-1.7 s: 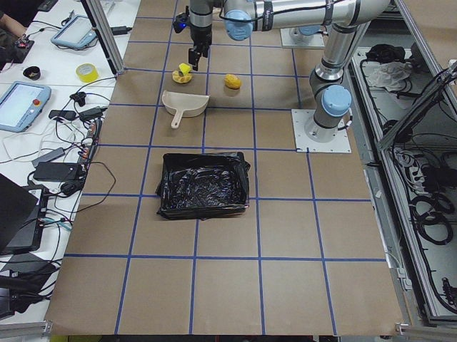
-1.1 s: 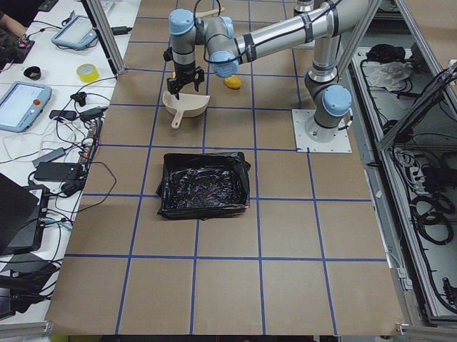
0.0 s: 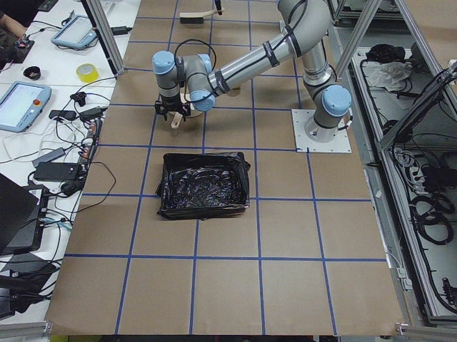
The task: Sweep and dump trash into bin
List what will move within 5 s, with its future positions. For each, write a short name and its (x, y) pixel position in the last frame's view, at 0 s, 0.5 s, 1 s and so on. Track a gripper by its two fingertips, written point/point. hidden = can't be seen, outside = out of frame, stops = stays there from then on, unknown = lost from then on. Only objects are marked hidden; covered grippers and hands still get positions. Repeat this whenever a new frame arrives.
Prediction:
hand brush with black bristles: (196, 16) (194, 14) (192, 13) (192, 33) (192, 53) (191, 70) (191, 76) (191, 72) (192, 71) (193, 74) (195, 77)
robot's left gripper: (168, 120)/(185, 121) (171, 123)/(183, 123) (174, 123)/(181, 123) stops
robot's right gripper: (220, 16)/(220, 9) (220, 14)/(219, 12) (216, 12)/(216, 9) (216, 23)/(216, 19) (217, 49)/(217, 45) (218, 73)/(218, 70) (220, 92)/(220, 88) (220, 83)/(220, 80) (215, 58)/(215, 54) (223, 63)/(223, 60) (226, 79)/(226, 75)

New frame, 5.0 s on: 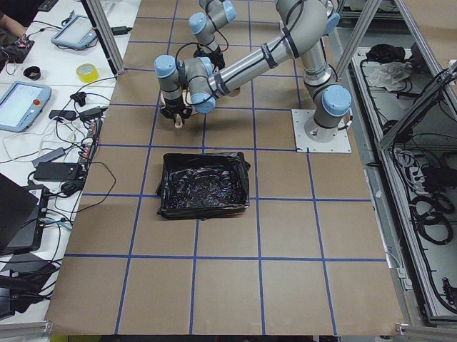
beige dustpan: (186, 104) (186, 104) (188, 105) (192, 105) (201, 105) (212, 104) (223, 103) stops
hand brush with black bristles: (195, 77) (195, 79) (205, 66) (217, 50) (227, 48) (237, 52) (245, 56) (243, 57) (243, 60) (243, 63) (243, 65)
yellow sponge piece: (189, 98) (189, 99) (193, 102) (198, 104) (208, 104) (222, 102) (233, 100) stops
robot's left gripper: (177, 123)/(183, 123) (177, 123)/(184, 123) (177, 123)/(184, 123) (181, 123)/(188, 123) (192, 122)/(199, 122) (209, 119)/(216, 119) (214, 117)/(221, 117) stops
robot's right gripper: (226, 79)/(226, 76) (226, 86)/(226, 83) (226, 71)/(226, 68) (244, 50)/(245, 46) (263, 46)/(263, 42) (272, 53)/(273, 50) (272, 56)/(274, 53) (271, 57)/(272, 54) (270, 58)/(272, 54) (270, 58)/(271, 55) (271, 63)/(273, 60)

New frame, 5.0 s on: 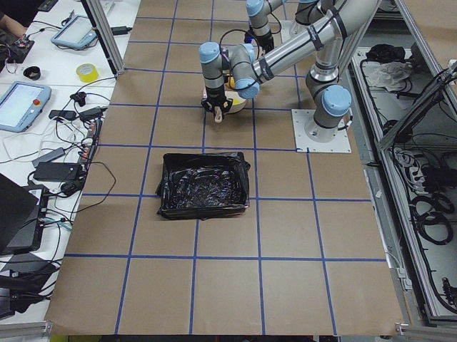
hand brush with black bristles: (243, 66) (234, 72) (226, 77) (220, 82) (230, 79) (240, 75) (249, 72) (250, 79) (247, 83) (240, 81) (234, 80)
robot's right gripper: (271, 64)/(273, 60) (262, 74)/(263, 70) (252, 87)/(253, 83) (248, 89)/(249, 86) (249, 77)/(249, 73) (267, 63)/(267, 58) (281, 72)/(284, 68) (277, 87)/(279, 84) (271, 96)/(273, 92) (264, 98)/(265, 95) (263, 89)/(264, 85)

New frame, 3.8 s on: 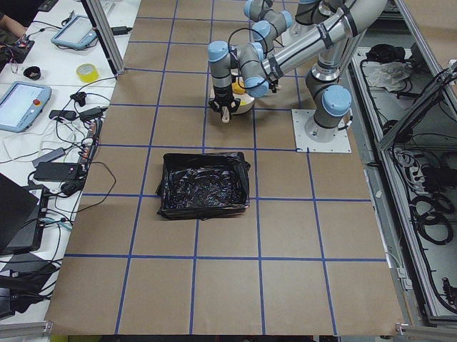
beige dustpan: (231, 104) (229, 104) (227, 103) (224, 104) (215, 110) (206, 116) (198, 126) (204, 153) (214, 177) (217, 187) (214, 188)
hand brush with black bristles: (250, 83) (243, 82) (237, 81) (229, 75) (217, 53) (205, 31) (194, 12) stops
yellow sponge piece: (241, 102) (240, 101) (239, 101) (236, 102) (223, 110) (210, 118) (201, 129) (210, 152) hidden hidden hidden
curved croissant: hidden hidden hidden hidden hidden hidden (190, 127) (196, 152) (200, 176) (202, 183) (202, 181)
orange-yellow bread roll: (239, 88) hidden hidden hidden hidden hidden (188, 116) (194, 139) (201, 165) (205, 173) (207, 170)
robot's left gripper: (223, 118)/(230, 118) (223, 119)/(230, 119) (221, 118)/(228, 119) (220, 119)/(226, 119) (217, 123)/(224, 123) (211, 131)/(218, 130) (210, 148)/(218, 146) (219, 176)/(228, 174) (218, 206)/(229, 205) (207, 201)/(218, 200) (198, 195)/(209, 195)
robot's right gripper: (275, 93)/(277, 89) (266, 98)/(268, 95) (263, 94)/(264, 90) (258, 80)/(259, 77) (247, 55)/(247, 51) (231, 28)/(231, 25) (220, 14)/(220, 11) stops

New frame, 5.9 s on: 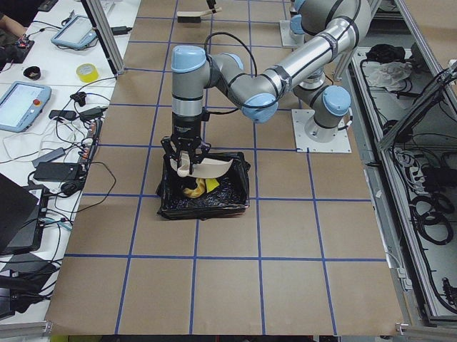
beige dustpan: (201, 167) (191, 141) (181, 115) (177, 102) (179, 105) (181, 108) stops
robot's left gripper: (181, 173)/(191, 175) (173, 148)/(182, 150) (165, 127)/(173, 128) (168, 123)/(175, 123) (170, 125)/(177, 126) (170, 124)/(177, 125) (165, 115)/(179, 116) (166, 101)/(180, 99) (169, 91)/(183, 87) (174, 81)/(189, 75) (179, 80)/(192, 72)
robot's right gripper: (215, 14)/(215, 7) (210, 3)/outside outside stops

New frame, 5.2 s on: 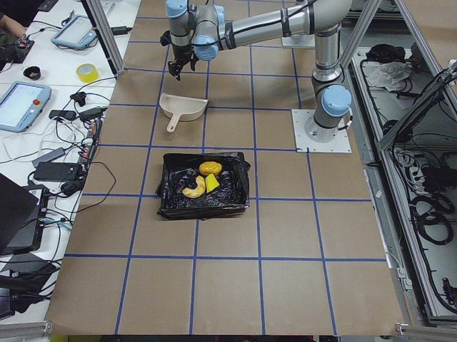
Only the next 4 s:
robot's left gripper: (179, 80)/(193, 71) (180, 80)/(193, 71) (179, 81)/(193, 72) (179, 81)/(192, 71) (179, 81)/(193, 71) (180, 80)/(192, 70) (187, 75)/(196, 62) (204, 63)/(210, 49) (212, 59)/(216, 45)

